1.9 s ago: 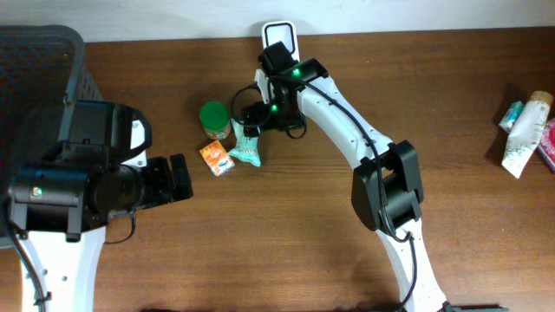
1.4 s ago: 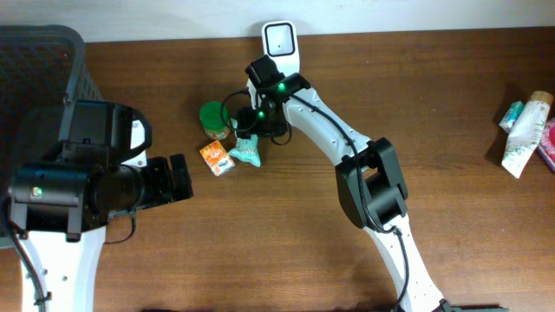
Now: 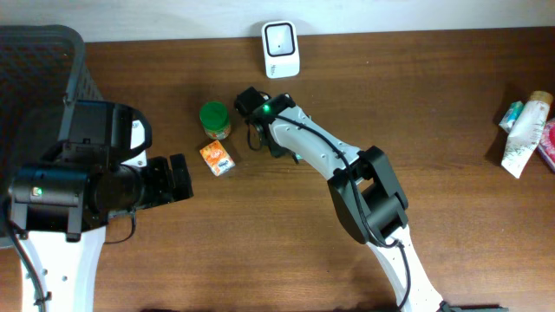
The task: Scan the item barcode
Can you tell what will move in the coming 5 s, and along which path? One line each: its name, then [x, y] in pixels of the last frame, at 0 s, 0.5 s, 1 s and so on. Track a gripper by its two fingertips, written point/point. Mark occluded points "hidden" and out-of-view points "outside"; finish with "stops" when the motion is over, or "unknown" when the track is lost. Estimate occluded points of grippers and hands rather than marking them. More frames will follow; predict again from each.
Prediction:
teal packet: hidden [301, 134] [314, 143] [323, 149] [325, 149] [323, 150] [321, 147] [320, 144] [336, 148] [350, 146] [353, 144]
robot's right gripper: [290, 144]/[312, 136] [297, 144]/[317, 138] [295, 153]/[308, 150] [332, 144]/[347, 142] [317, 142]/[342, 135] [291, 150]/[315, 138] [299, 155]/[322, 145] [308, 152]/[323, 144] [335, 144]/[345, 140] [326, 147]/[346, 140] [329, 145]/[357, 132]

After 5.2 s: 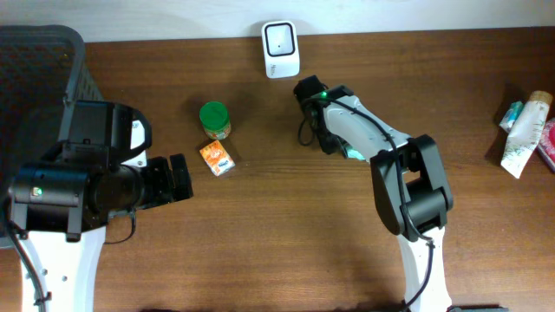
teal packet: [353, 144] [326, 138] [311, 145] [311, 159] [304, 159] [293, 157] [293, 157] [293, 157] [293, 158] [296, 166] [300, 177]
robot's right gripper: [341, 144]/[362, 135] [328, 137]/[333, 136] [294, 160]/[300, 161] [321, 150]/[345, 153] [283, 161]/[300, 162] [292, 122]/[320, 118] [288, 146]/[311, 137] [308, 162]/[327, 158] [286, 129]/[287, 129] [312, 149]/[312, 149] [322, 183]/[322, 183]

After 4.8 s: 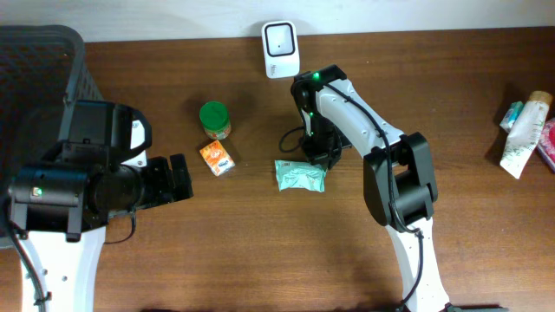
teal packet: [300, 176] [300, 178] [300, 180] [296, 172] [291, 161] [286, 150] [284, 148] [287, 150] [289, 132] [302, 92] [301, 152]
robot's right gripper: [325, 170]/[326, 170] [315, 187]/[316, 187] [294, 180]/[294, 180] [298, 178]/[301, 177] [301, 140]/[320, 139] [280, 140]/[310, 140] [278, 145]/[294, 145] [284, 147]/[284, 147] [293, 130]/[293, 130] [312, 69]/[313, 69] [307, 76]/[307, 76]

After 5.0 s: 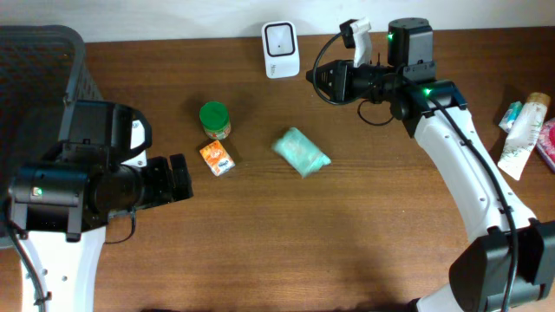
teal packet: [301, 152] [300, 165] [300, 165] [304, 160] [310, 156] [314, 166] [303, 93] [303, 85] stops
robot's right gripper: [307, 76]/[307, 76] [290, 129]/[306, 124] [289, 164]/[305, 155] [304, 151]/[304, 151] [303, 147]/[305, 148] [314, 159]/[314, 159] [302, 85]/[302, 85] [302, 79]/[302, 79] stops

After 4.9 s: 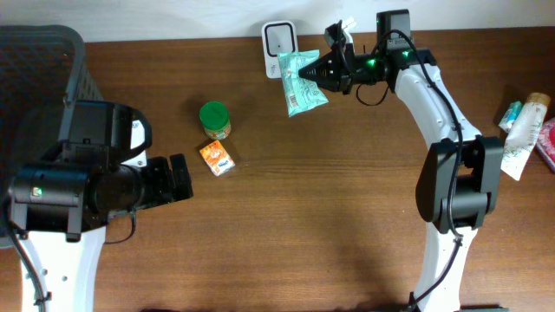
teal packet: [302, 82] [302, 82] [302, 82] [313, 96] [341, 132] [338, 141] [328, 144] [320, 151] [312, 158] [305, 158] [306, 155]
robot's right gripper: [302, 77]/[302, 77] [302, 77]/[302, 77] [302, 77]/[302, 77] [301, 77]/[301, 77] [341, 128]/[341, 128] [309, 144]/[322, 141] [321, 113]/[355, 111] [313, 140]/[330, 138] [287, 153]/[308, 147] [308, 133]/[332, 126] [302, 157]/[309, 155]

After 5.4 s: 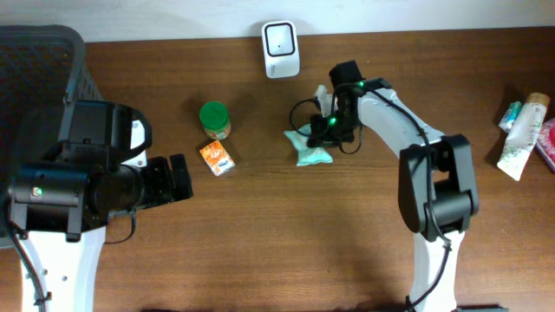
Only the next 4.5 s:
teal packet: [310, 146] [292, 99] [275, 23] [290, 30] [389, 82] [485, 133] stops
robot's left gripper: [135, 193]/[188, 179] [135, 193]/[188, 179] [135, 193]/[188, 180] [135, 193]/[188, 180] [135, 193]/[188, 180] [135, 193]/[188, 180] [135, 193]/[188, 180] [135, 190]/[188, 176] [165, 138]/[211, 126] [211, 153]/[245, 146]
robot's right gripper: [314, 144]/[314, 144] [294, 96]/[294, 96] [276, 28]/[276, 28] [284, 35]/[284, 35] [427, 64]/[427, 64] [487, 116]/[517, 134] [368, 97]/[400, 114] [324, 120]/[362, 123] stops

